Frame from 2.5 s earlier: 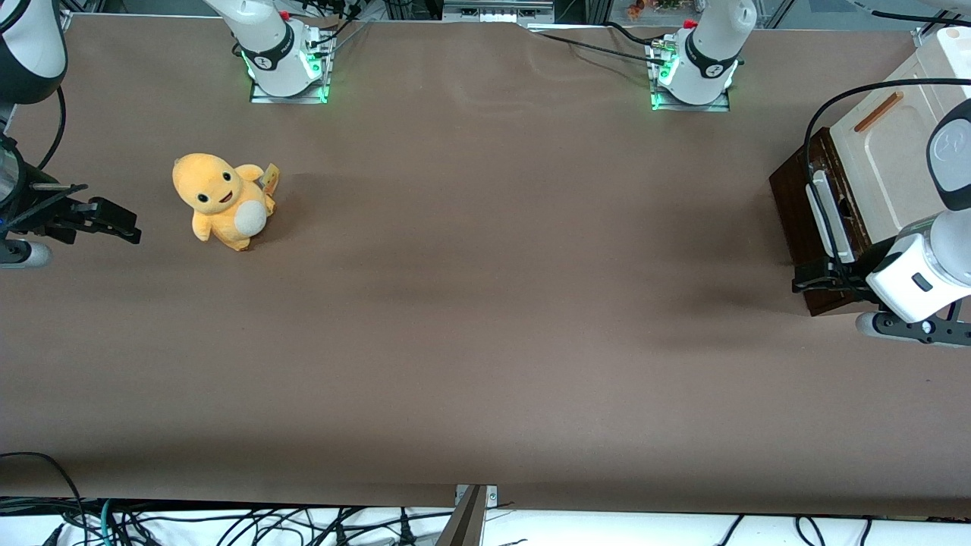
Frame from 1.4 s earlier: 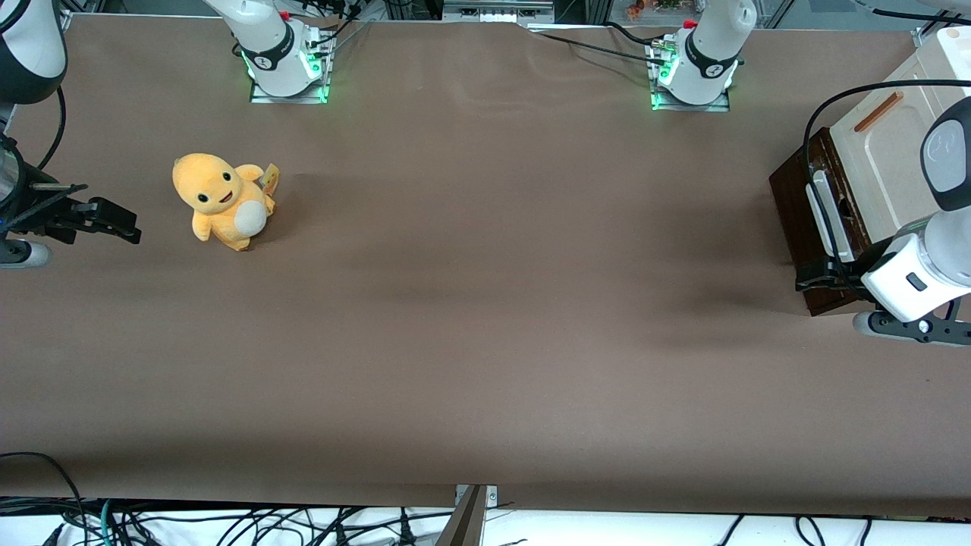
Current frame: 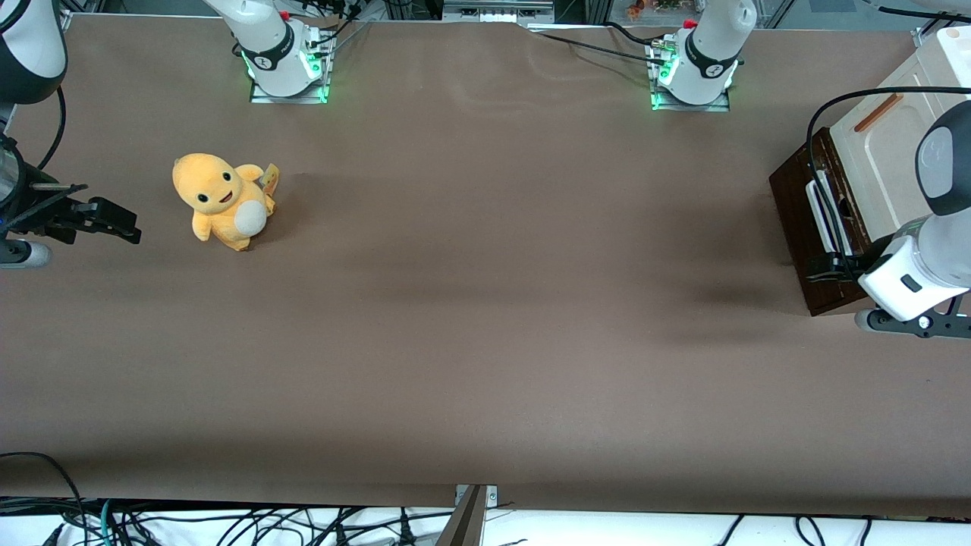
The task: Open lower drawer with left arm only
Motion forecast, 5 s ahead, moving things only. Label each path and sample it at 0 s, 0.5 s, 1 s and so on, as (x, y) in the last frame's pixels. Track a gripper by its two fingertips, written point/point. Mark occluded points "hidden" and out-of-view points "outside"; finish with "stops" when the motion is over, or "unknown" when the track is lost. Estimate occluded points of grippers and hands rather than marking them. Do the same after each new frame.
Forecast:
gripper: (810, 273)/(869, 277) (788, 271)/(848, 269) (771, 262)/(829, 256) (773, 254)/(827, 245) (772, 247)/(820, 235) (774, 246)/(815, 231) (778, 237)/(815, 223) (780, 229)/(815, 215) (791, 232)/(824, 217) (799, 234)/(832, 219) (806, 232)/(838, 218)

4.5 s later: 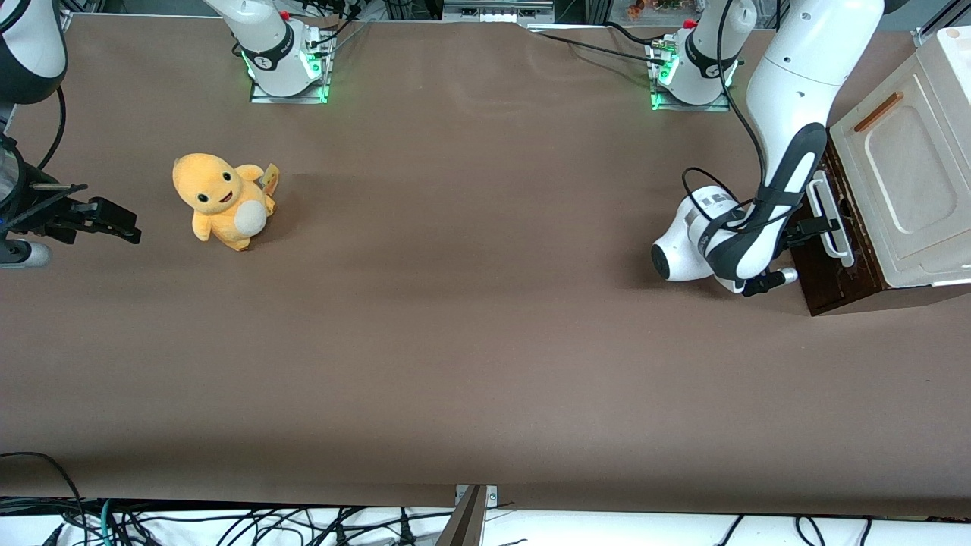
dark wooden drawer with white handle: (848, 217) (848, 217) (848, 217) (848, 217) (848, 217) (848, 217) (848, 217) (844, 218) (839, 218) (834, 219) (828, 220)
gripper: (799, 234)/(832, 219) (806, 232)/(838, 218) (813, 227)/(838, 215) (816, 224)/(835, 215) (818, 222)/(830, 217) (821, 220)/(828, 217) (821, 220)/(827, 217) (816, 221)/(823, 218) (809, 223)/(815, 220) (801, 224)/(808, 221) (794, 225)/(801, 222)

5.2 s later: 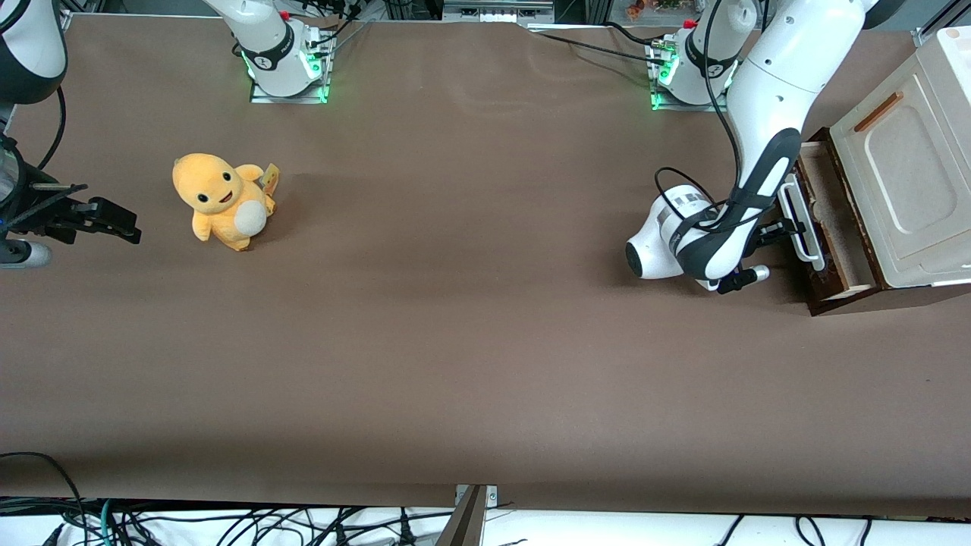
gripper: (793, 225)/(799, 222) (785, 226)/(792, 223) (784, 226)/(790, 223) (781, 226)/(787, 223) (776, 225)/(782, 222) (763, 228)/(785, 218) (750, 235)/(773, 225) (722, 249)/(764, 230) (727, 259)/(778, 241) (763, 261)/(821, 244) (791, 259)/(851, 248)

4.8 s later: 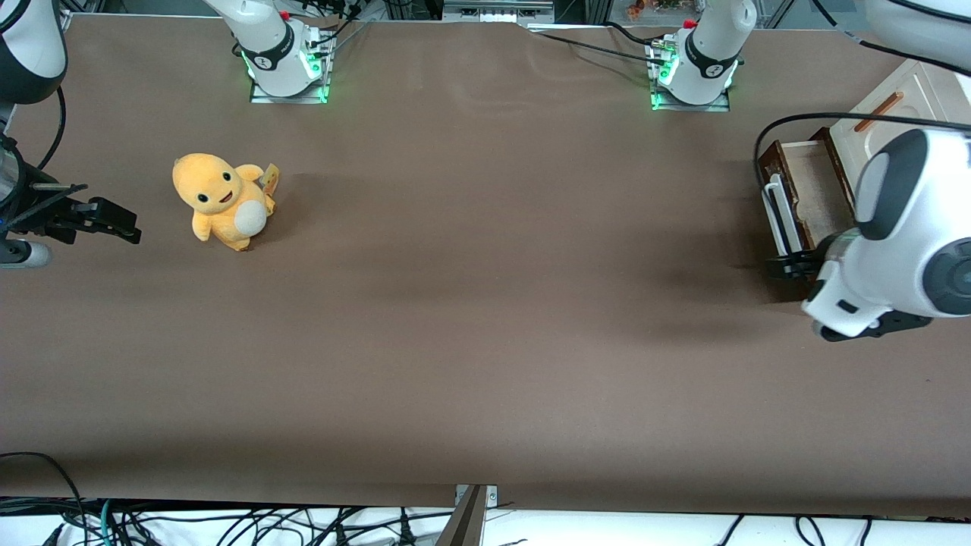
gripper: (776, 260)/(834, 246) (806, 259)/(863, 250) (845, 264)/(900, 258) (809, 267)/(865, 266) (806, 282)/(862, 282) (803, 295)/(859, 295) (790, 299)/(845, 300) (795, 299)/(850, 300) stops

